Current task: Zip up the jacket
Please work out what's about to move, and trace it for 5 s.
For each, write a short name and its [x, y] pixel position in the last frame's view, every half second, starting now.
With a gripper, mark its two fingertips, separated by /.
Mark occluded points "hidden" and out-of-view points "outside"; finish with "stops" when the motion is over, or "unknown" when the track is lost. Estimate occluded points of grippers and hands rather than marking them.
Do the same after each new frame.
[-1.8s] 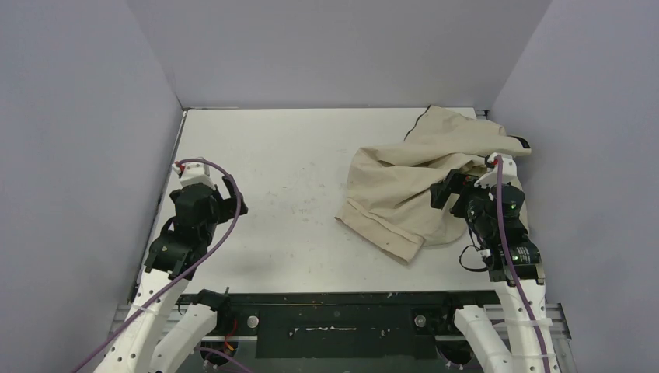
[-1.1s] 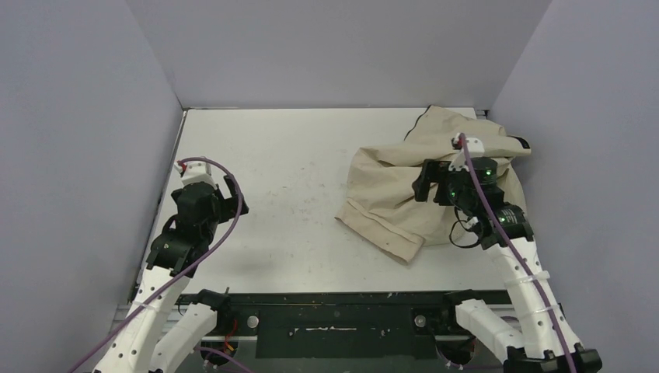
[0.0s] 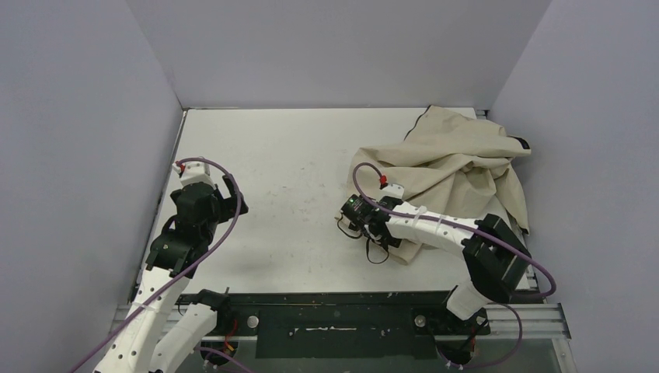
beige jacket: [438, 182] [438, 182] [439, 180] [427, 175] [373, 172] [337, 170] [351, 183] [366, 196] [370, 187] [381, 185] [383, 183]
robot's left gripper: [210, 204]/[241, 194] [210, 204]/[241, 194] [210, 204]/[241, 194] [209, 204]/[240, 194] [205, 204]/[236, 193] [202, 204]/[233, 192] [198, 205]/[229, 193] [193, 206]/[223, 193] [196, 206]/[226, 193] [197, 205]/[227, 193] [210, 203]/[240, 193]
robot's right gripper: [363, 224]/[391, 235] [364, 219]/[388, 231] [379, 219]/[380, 220] [373, 176]/[375, 176] [350, 96]/[353, 96] [324, 138]/[329, 137] [362, 159]/[367, 157] [405, 120]/[409, 119] [359, 89]/[362, 88] [389, 74]/[410, 73] [398, 110]/[431, 112]

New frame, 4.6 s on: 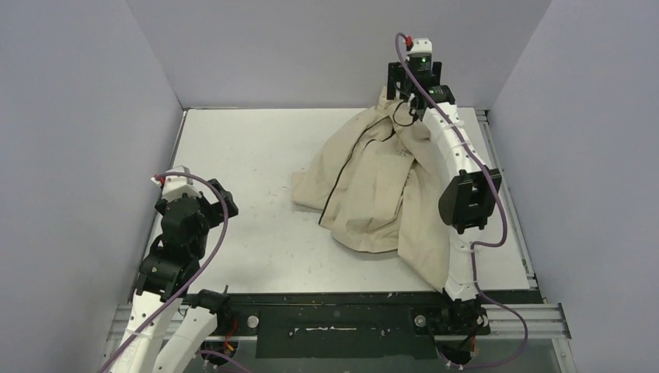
beige jacket: [383, 183] [383, 182] [383, 181] [385, 181] [389, 179] [393, 178] [396, 177] [397, 177] [384, 181] [344, 193] [339, 196]
robot's left gripper: [199, 205]/[230, 193] [225, 197]/[254, 189] [287, 184]/[315, 187] [282, 184]/[310, 187] [279, 184]/[308, 186] [273, 184]/[302, 185] [280, 179]/[307, 181] [300, 182]/[316, 184] [310, 191]/[310, 191] [275, 182]/[275, 182] [256, 199]/[268, 197]
robot's right gripper: [392, 85]/[420, 85] [399, 128]/[430, 130] [381, 216]/[409, 222] [411, 212]/[442, 223] [454, 188]/[454, 188] [471, 132]/[500, 147] [357, 223]/[385, 226] [368, 210]/[383, 215] [384, 209]/[384, 209] [373, 186]/[373, 186] [405, 195]/[415, 197]

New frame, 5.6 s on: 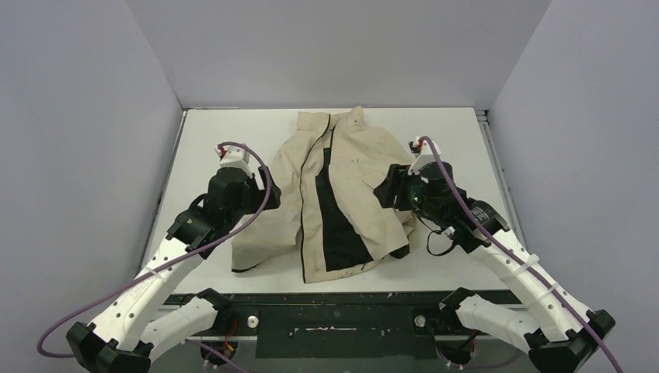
robot's left gripper: [255, 194]/[278, 190] [252, 217]/[275, 211] [240, 237]/[264, 227] [262, 238]/[268, 235] [227, 170]/[227, 170] [228, 198]/[256, 188] [305, 239]/[327, 240] [339, 254]/[359, 258] [358, 255]/[371, 256] [363, 249]/[363, 249] [339, 245]/[339, 245]
robot's right gripper: [375, 192]/[390, 190] [305, 217]/[322, 215] [302, 203]/[304, 203] [319, 195]/[319, 195] [332, 190]/[332, 190] [334, 193]/[334, 193] [362, 190]/[364, 190] [370, 189]/[371, 189] [372, 192]/[372, 192] [374, 192]/[386, 193] [379, 224]/[400, 222]

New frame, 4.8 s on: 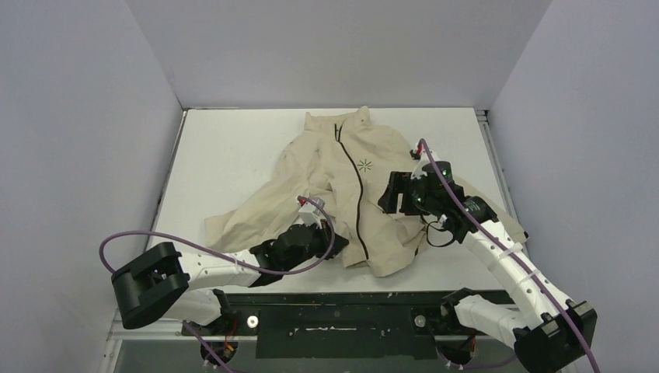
beige jacket: [351, 193] [351, 193] [348, 189] [342, 183] [342, 188] stops
robot's left gripper: [348, 241]/[348, 241] [335, 245]/[335, 245] [313, 225]/[313, 225] [290, 185]/[290, 185] [305, 235]/[305, 235] [305, 232]/[305, 232] [302, 235]/[302, 235] [297, 226]/[297, 226] stops
robot's right gripper: [380, 202]/[400, 202] [372, 253]/[392, 250] [361, 223]/[361, 223] [386, 195]/[386, 195] [401, 207]/[419, 211] [348, 232]/[368, 228] [364, 232]/[382, 230] [360, 209]/[360, 209] [373, 240]/[391, 241] [378, 209]/[401, 210] [362, 240]/[381, 240]

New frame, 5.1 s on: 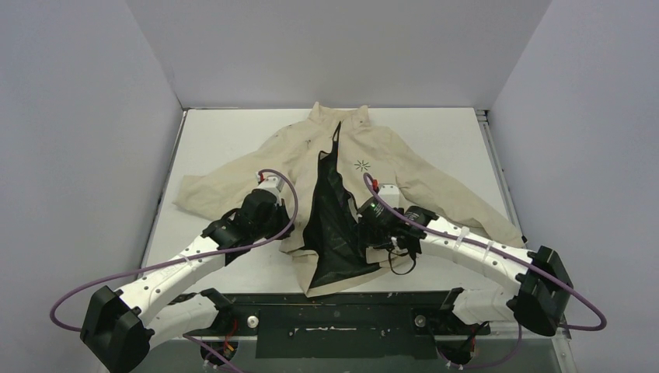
beige jacket: [342, 192] [342, 192] [342, 192] [341, 195] [341, 201] stops
robot's left gripper: [294, 226]/[294, 226] [295, 227]/[295, 227] [296, 228]/[296, 228] [311, 226]/[311, 226] [313, 226]/[313, 226] [311, 223]/[311, 223] [303, 239]/[303, 239] [316, 230]/[316, 230] [317, 230]/[317, 230] [318, 230]/[318, 230] [310, 225]/[317, 227]
robot's right gripper: [364, 240]/[383, 240] [371, 253]/[382, 251] [372, 238]/[372, 238] [364, 236]/[365, 236] [356, 238]/[356, 238] [359, 234]/[359, 234] [371, 231]/[392, 231] [339, 233]/[351, 224] [324, 240]/[331, 231] [324, 238]/[326, 236] [326, 237]/[326, 237]

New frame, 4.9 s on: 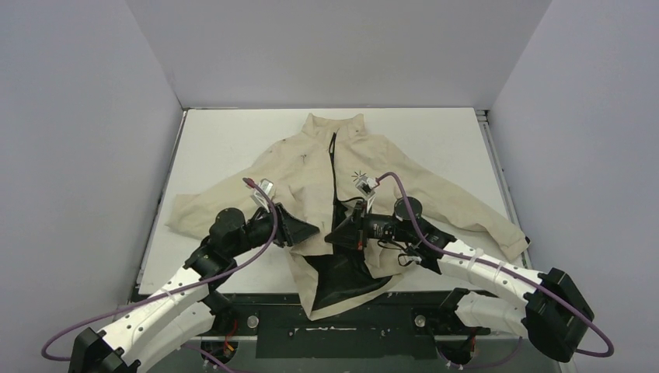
robot's left gripper: [314, 228]/[318, 228] [303, 233]/[313, 236] [307, 236]/[317, 239] [321, 240]/[330, 245] [326, 239]/[329, 241] [328, 243]/[330, 244] [328, 243]/[328, 243] [322, 235]/[322, 235] stops
robot's right gripper: [325, 239]/[325, 239] [326, 235]/[326, 235] [325, 234]/[325, 234] [325, 233]/[325, 233] [325, 233]/[325, 233] [325, 234]/[325, 234] [336, 226]/[344, 222] [363, 251]/[381, 250] [366, 264]/[392, 262] [365, 252]/[382, 252] [361, 259]/[381, 258]

